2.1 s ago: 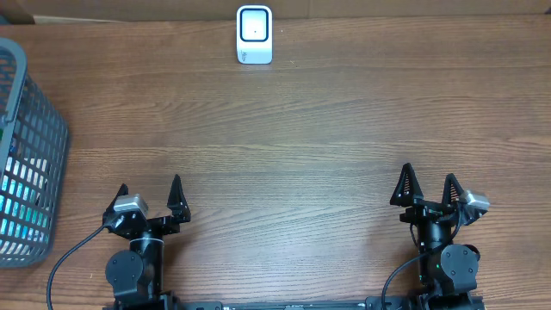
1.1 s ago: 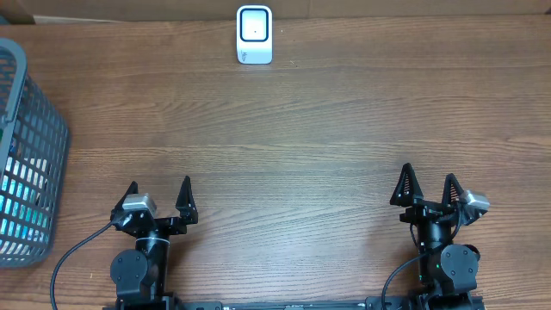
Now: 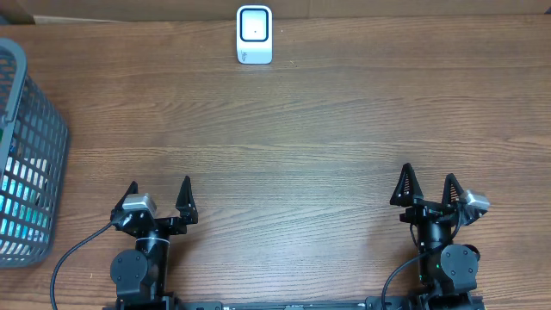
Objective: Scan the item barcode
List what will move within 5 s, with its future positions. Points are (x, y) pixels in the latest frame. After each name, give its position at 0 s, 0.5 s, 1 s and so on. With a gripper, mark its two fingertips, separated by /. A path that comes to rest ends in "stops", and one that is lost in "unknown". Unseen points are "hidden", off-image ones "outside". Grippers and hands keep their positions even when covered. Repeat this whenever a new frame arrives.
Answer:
robot's left gripper: (140, 183)/(184, 180) (140, 183)/(184, 180) (140, 183)/(184, 180) (146, 182)/(189, 181) (139, 180)/(186, 180) (143, 172)/(191, 177) (143, 139)/(191, 141) (134, 114)/(186, 115) (128, 109)/(182, 110) outside/(47, 65) outside

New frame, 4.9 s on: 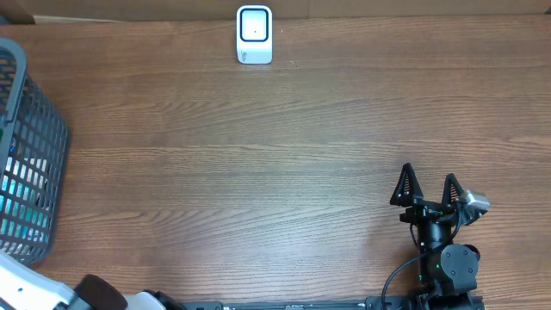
robot's left gripper: outside outside outside outside/(24, 186) outside/(18, 183) outside/(18, 183) outside/(22, 189) (7, 203)/(7, 202) outside outside outside/(16, 174)

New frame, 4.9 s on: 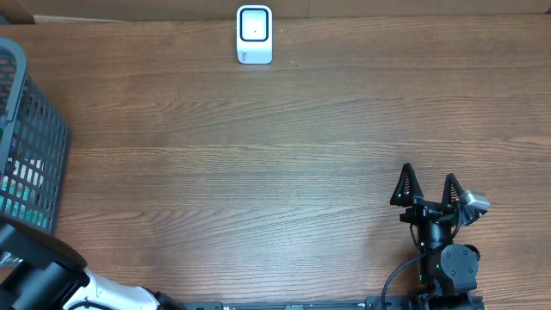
crumpled teal packet: (14, 200) (15, 201) (16, 201) (16, 201) (17, 201) (12, 197) hidden hidden (216, 137) (280, 150) (299, 158)
small teal tissue pack: (34, 217) (37, 216) (38, 216) (42, 214) stops
robot's left gripper: outside/(6, 171) outside/(33, 185) outside/(30, 194) (16, 206)/(17, 206) (12, 198)/(13, 197) outside outside (58, 83)/(59, 83) (206, 123)/(206, 123) (290, 145)/(290, 145) (290, 153)/(315, 142)

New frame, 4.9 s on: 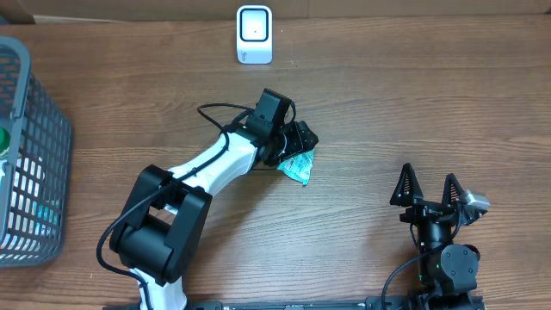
small teal tissue pack: (45, 213) (45, 213) (45, 213) (45, 213) (45, 213) (45, 212) (45, 211) (46, 210) (47, 208) hidden (104, 50)
robot's left gripper: (290, 152)/(314, 142) (260, 120)/(295, 106) (95, 90)/(136, 56) outside outside (12, 222)/(23, 181) (24, 226)/(38, 196) (38, 236)/(54, 209) (52, 224)/(52, 224) (5, 178)/(6, 178) (2, 66)/(3, 66)

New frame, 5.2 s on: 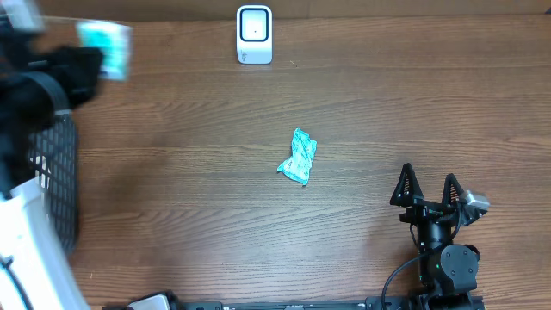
small teal tissue pack: (104, 50) (256, 113) (275, 154) stops
robot's left gripper: (118, 60)/(118, 60) (250, 119)/(250, 119) (263, 152)/(276, 150) (253, 140)/(283, 133) (129, 84)/(176, 57) outside outside outside outside/(5, 127) outside/(7, 130) outside/(6, 132)

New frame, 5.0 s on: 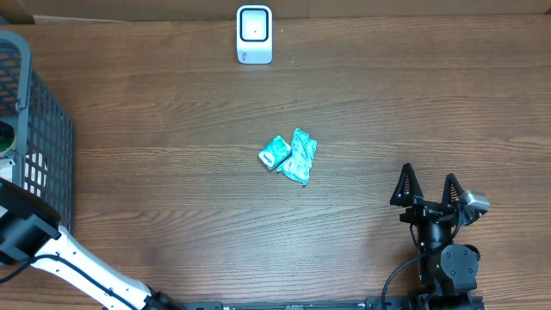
jar with green lid: (4, 141) hidden hidden hidden (124, 84) (185, 120) (225, 142) (240, 152) stops
robot's left gripper: outside/(6, 132) outside/(6, 131) outside outside (98, 88)/(120, 75) (189, 115)/(211, 112) (208, 131)/(228, 128) (224, 145)/(245, 144) (215, 152)/(253, 149) (152, 82)/(202, 76) outside

